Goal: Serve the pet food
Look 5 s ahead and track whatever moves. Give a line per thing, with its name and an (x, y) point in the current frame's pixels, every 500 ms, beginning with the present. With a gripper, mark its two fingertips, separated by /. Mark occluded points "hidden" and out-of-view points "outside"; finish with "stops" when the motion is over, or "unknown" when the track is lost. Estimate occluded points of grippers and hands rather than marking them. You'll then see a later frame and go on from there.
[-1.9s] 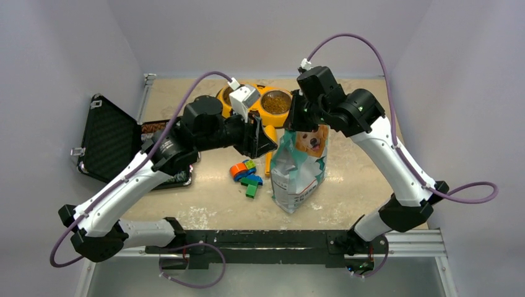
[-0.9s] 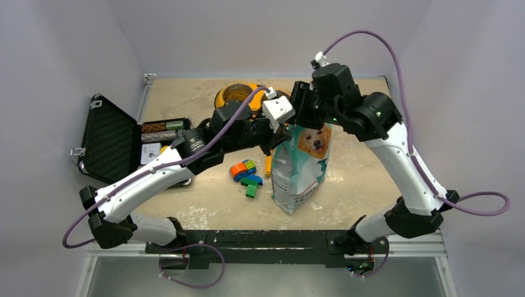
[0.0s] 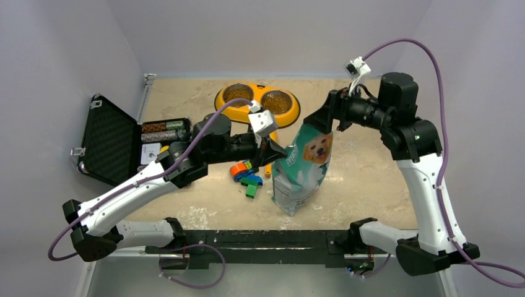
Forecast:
teal dog food bag: (302, 167) (303, 171) (302, 179) (300, 182) (301, 181) (296, 176) (290, 173) (285, 174) stops
robot's left gripper: (287, 153)/(287, 153) (291, 160)/(291, 160) (293, 170)/(293, 170) (280, 161)/(280, 163) (289, 153)/(291, 162) (283, 156)/(283, 156) (266, 152)/(266, 152) (263, 158)/(263, 158) (263, 159)/(263, 159) (255, 156)/(258, 163) (256, 159)/(256, 159)
robot's right gripper: (306, 119)/(321, 112) (305, 127)/(323, 140) (319, 143)/(320, 144) (318, 146)/(319, 146) (319, 141)/(320, 142) (310, 127)/(326, 127) (315, 130)/(321, 115) (311, 126)/(312, 116) (300, 132)/(299, 127) (302, 134)/(301, 129) (304, 131)/(304, 131)

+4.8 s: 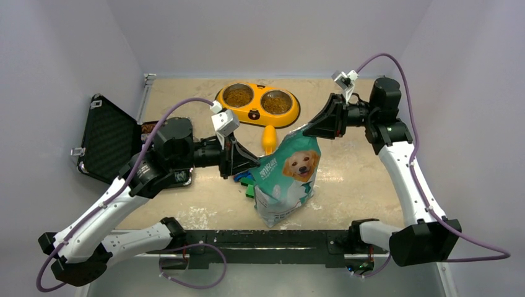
robot's left gripper: (259, 160)/(259, 162) (248, 149)/(248, 149) (247, 149)/(247, 149) (254, 154)/(256, 159) (255, 158)/(255, 158) (255, 163)/(255, 163) (253, 164)/(253, 164) (254, 164)/(254, 164) (258, 161)/(258, 161) (256, 169)/(256, 169) (262, 173)/(262, 173)
robot's right gripper: (304, 132)/(303, 129) (307, 134)/(307, 133) (309, 141)/(309, 141) (309, 141)/(309, 141) (308, 144)/(310, 139) (313, 150)/(312, 144) (314, 148)/(313, 144) (308, 145)/(308, 145) (310, 139)/(310, 139) (322, 129)/(323, 129) (295, 156)/(298, 133)

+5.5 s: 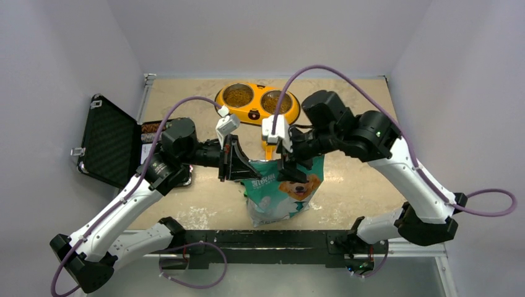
robot's left gripper: (261, 175)/(261, 175) (260, 172)/(260, 172) (254, 165)/(254, 165) (253, 165)/(253, 165) (254, 166)/(254, 166) (254, 168)/(254, 168) (246, 178)/(246, 178) (249, 172)/(249, 181) (249, 161)/(250, 178) (201, 98)/(223, 119) (79, 57)/(123, 63)
robot's right gripper: (278, 178)/(277, 152) (282, 163)/(282, 163) (283, 156)/(283, 156) (297, 151)/(297, 150) (307, 151)/(307, 151) (321, 156)/(321, 155) (354, 163)/(360, 152) (324, 163)/(339, 136) (314, 150)/(332, 122) (351, 103)/(382, 97) (479, 88)/(507, 101)

